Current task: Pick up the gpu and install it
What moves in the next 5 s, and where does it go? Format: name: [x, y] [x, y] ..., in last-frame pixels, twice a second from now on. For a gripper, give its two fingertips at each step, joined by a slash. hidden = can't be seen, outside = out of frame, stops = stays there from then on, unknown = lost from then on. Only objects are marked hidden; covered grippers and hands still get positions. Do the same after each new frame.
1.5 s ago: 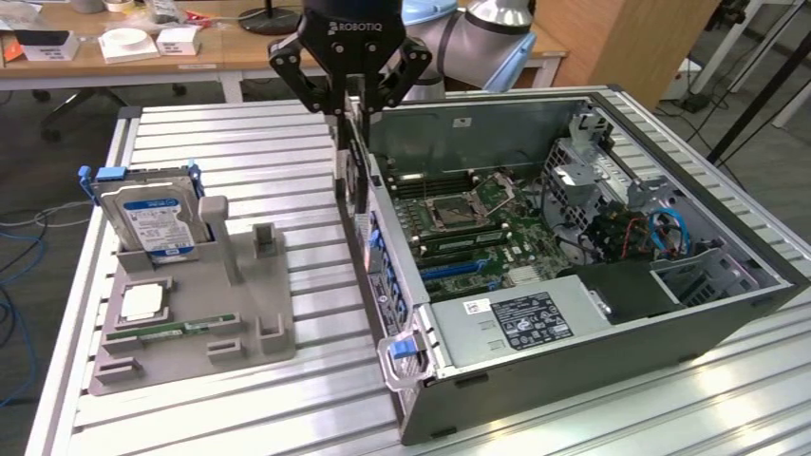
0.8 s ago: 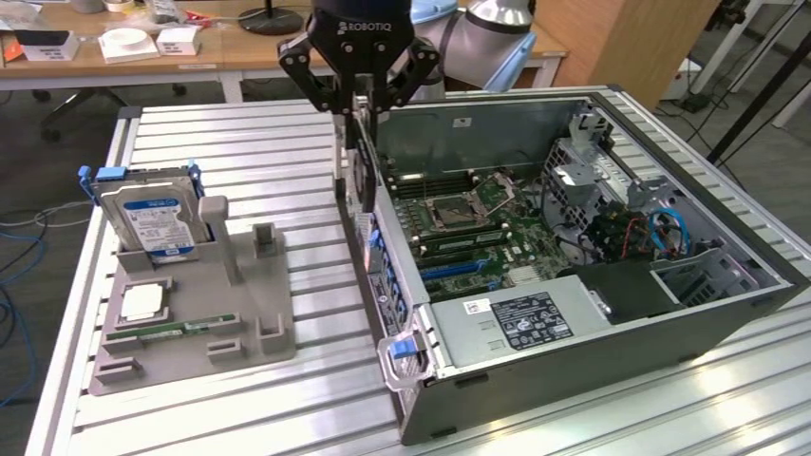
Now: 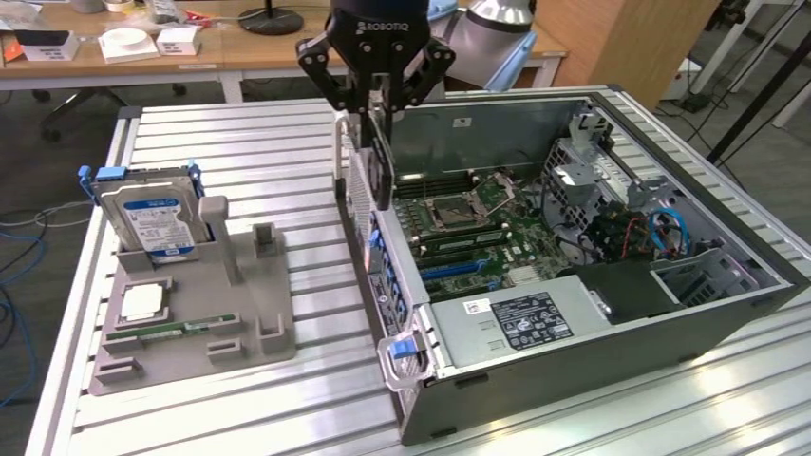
graphics card: [378, 147] [388, 146] [399, 145] [409, 144] [421, 143] [431, 142] [440, 141] [447, 140] [454, 139] [458, 139] [463, 138]
black Robotiq gripper: [373, 144]/[385, 144] [383, 143]/[396, 143] [394, 142]/[407, 142] [404, 142]/[417, 142] [416, 141]/[428, 141] [426, 140]/[439, 140] [435, 139]/[447, 139] [442, 139]/[454, 139] [449, 138]/[461, 138] [454, 138]/[466, 138] [459, 137]/[471, 137]

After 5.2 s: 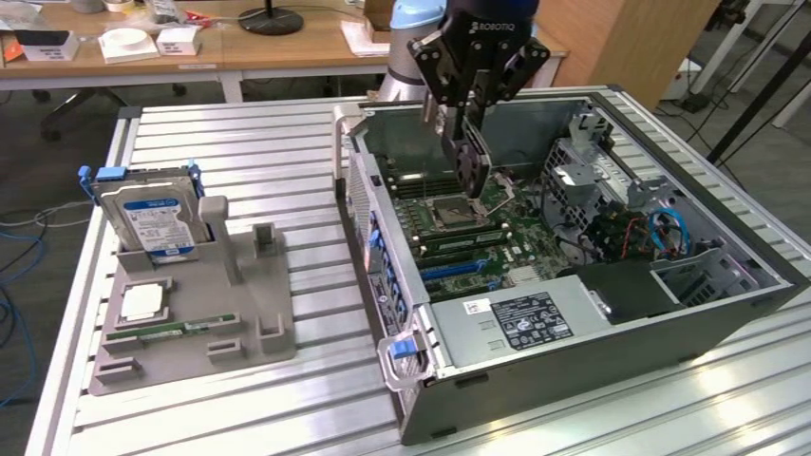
graphics card: [465, 138] [469, 138] [472, 137] [475, 137] [478, 136] [481, 136] [483, 136] [486, 135] [490, 135] [494, 134] [498, 134]
black Robotiq gripper: [461, 137]/[473, 137] [465, 137]/[476, 136] [469, 137]/[480, 136] [472, 137]/[483, 135] [475, 136]/[486, 135] [478, 136]/[489, 135] [480, 136]/[492, 134] [484, 135]/[495, 134] [488, 135]/[499, 134] [492, 135]/[503, 134] [496, 135]/[507, 133]

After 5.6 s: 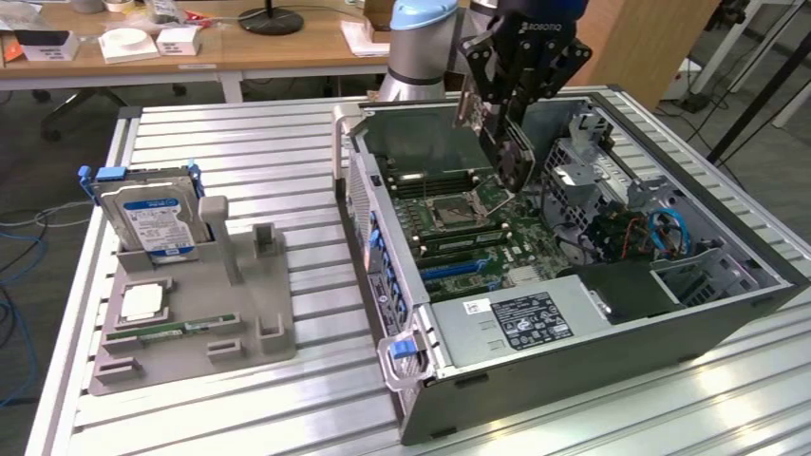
graphics card: [503, 133] [509, 132] [516, 132] [523, 131] [530, 130] [538, 130] [543, 129] stops
black Robotiq gripper: [501, 134]/[512, 133] [507, 134]/[518, 132] [515, 133]/[525, 132] [522, 132]/[532, 131] [529, 131]/[539, 130] [537, 131]/[547, 130] [542, 130]/[552, 129] stops

